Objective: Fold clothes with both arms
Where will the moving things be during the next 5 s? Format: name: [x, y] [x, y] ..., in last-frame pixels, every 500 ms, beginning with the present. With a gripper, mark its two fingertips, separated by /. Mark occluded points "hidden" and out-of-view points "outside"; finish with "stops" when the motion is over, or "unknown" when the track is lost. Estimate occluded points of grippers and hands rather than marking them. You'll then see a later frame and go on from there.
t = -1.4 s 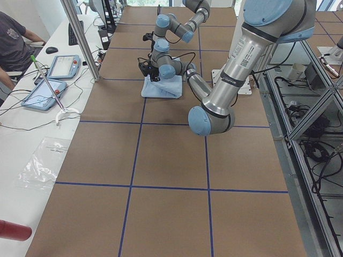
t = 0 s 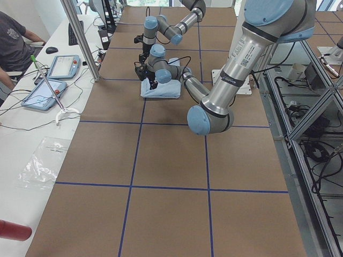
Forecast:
robot's left gripper: [150, 89]/[145, 80] [146, 92]/[141, 81] [137, 103]/[136, 90] [128, 131]/[133, 117] [135, 166]/[143, 150] [142, 182]/[150, 165] [143, 184]/[151, 167] [149, 180]/[154, 162] [155, 184]/[159, 165] stops
robot's right gripper: [143, 67]/[149, 63] [141, 63]/[148, 58] [139, 42]/[143, 37] [148, 23]/[148, 18] [164, 13]/[162, 8] [172, 11]/[170, 7] [173, 10]/[172, 6] [173, 10]/[173, 6] [173, 10]/[173, 6] [173, 6]/[173, 2] [175, 2]/outside

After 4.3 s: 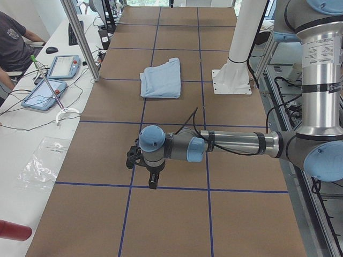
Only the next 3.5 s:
robot's right gripper: [173, 8]/[173, 4] [175, 3]/outside [175, 2]/outside [175, 2]/outside [175, 3]/outside stops

